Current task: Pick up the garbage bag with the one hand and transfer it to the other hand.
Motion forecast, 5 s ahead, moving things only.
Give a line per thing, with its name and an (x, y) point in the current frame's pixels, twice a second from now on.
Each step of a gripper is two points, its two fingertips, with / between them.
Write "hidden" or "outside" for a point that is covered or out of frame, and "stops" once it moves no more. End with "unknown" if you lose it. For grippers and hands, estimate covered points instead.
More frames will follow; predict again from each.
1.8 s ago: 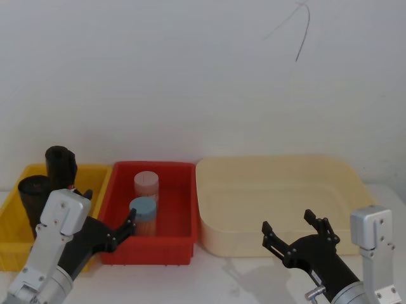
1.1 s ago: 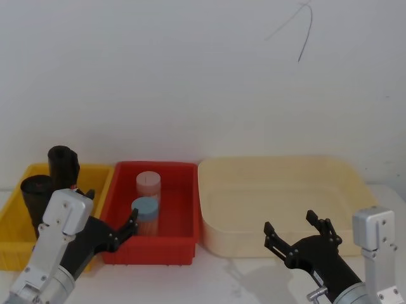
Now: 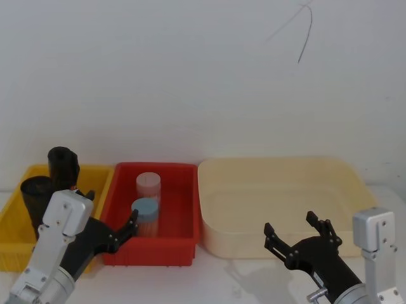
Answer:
black garbage bag roll: (44, 213) (44, 213) (44, 213) (44, 213) (44, 213) (44, 213) (44, 211) (44, 208) (56, 162) (92, 121) (138, 119)
left gripper: (91, 193)/(135, 213) (63, 206)/(110, 224) (22, 217)/(70, 232) (5, 209)/(52, 233) (21, 195)/(63, 213) (30, 189)/(69, 205) (31, 189)/(64, 203) (31, 189)/(60, 201) (38, 139)/(72, 148) (72, 97)/(107, 104) (121, 96)/(154, 103)

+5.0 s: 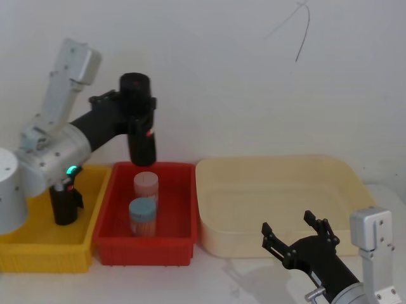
black garbage bag roll: (138, 119) (178, 122) (189, 123) (199, 125) (201, 125) (203, 125) (203, 124) (203, 124) (203, 124) (204, 124) (206, 123)
left gripper: (121, 96)/(154, 103) (162, 98)/(193, 105) (174, 99)/(204, 106) (184, 101)/(214, 108) (186, 101)/(216, 108) (188, 100)/(218, 107) (188, 99)/(218, 106) (188, 99)/(218, 106) (188, 99)/(218, 106) (188, 99)/(218, 106) (189, 97)/(222, 108)
right gripper: (265, 226)/(308, 215) (265, 226)/(308, 215) (249, 216)/(290, 203) (233, 204)/(273, 190) (215, 190)/(255, 176) (204, 177)/(243, 162) (192, 166)/(230, 152) (184, 158)/(223, 147) (187, 152)/(222, 142) (193, 148)/(217, 140) (196, 146)/(218, 139)

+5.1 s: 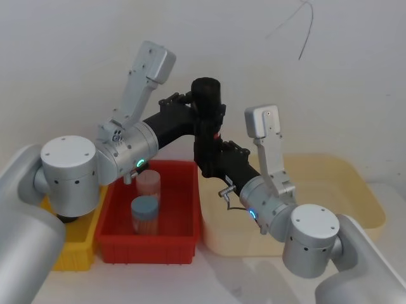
black garbage bag roll: (207, 123) (228, 123) (241, 154) (254, 184) (259, 196) stops
left gripper: (190, 96)/(223, 108) (183, 98)/(217, 117) (164, 104)/(200, 121) (145, 111)/(183, 125) (133, 116)/(172, 127) (130, 117)/(168, 129) (124, 118)/(163, 130) (104, 120)/(146, 131) (85, 123)/(128, 133) (69, 125)/(114, 135) (69, 125)/(114, 135)
right gripper: (197, 146)/(218, 139) (214, 147)/(236, 141) (231, 164)/(256, 155) (247, 182)/(277, 169) (253, 179)/(290, 168) (251, 151)/(292, 143) (229, 145)/(271, 131) (193, 167)/(234, 150) (158, 190)/(197, 169) (126, 210)/(166, 186) (114, 221)/(153, 196)

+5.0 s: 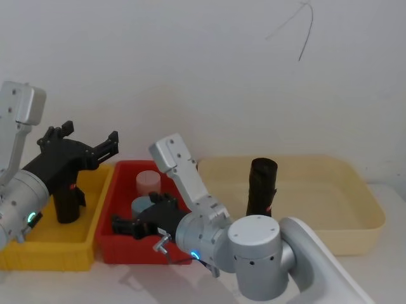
blue-lidded toothpick jar: (145, 218) (145, 218) (145, 218) (146, 217) (150, 213) (156, 205) (186, 178) (216, 151) (232, 145) (228, 170) (224, 196)
right gripper: (114, 221)/(153, 196) (111, 216)/(149, 193) (122, 213)/(159, 189) (131, 216)/(163, 195) (138, 217)/(162, 201) (144, 208)/(167, 195) (175, 179)/(199, 167) (205, 150)/(231, 140) (219, 140)/(247, 130) (207, 159)/(240, 147) (195, 177)/(233, 163)

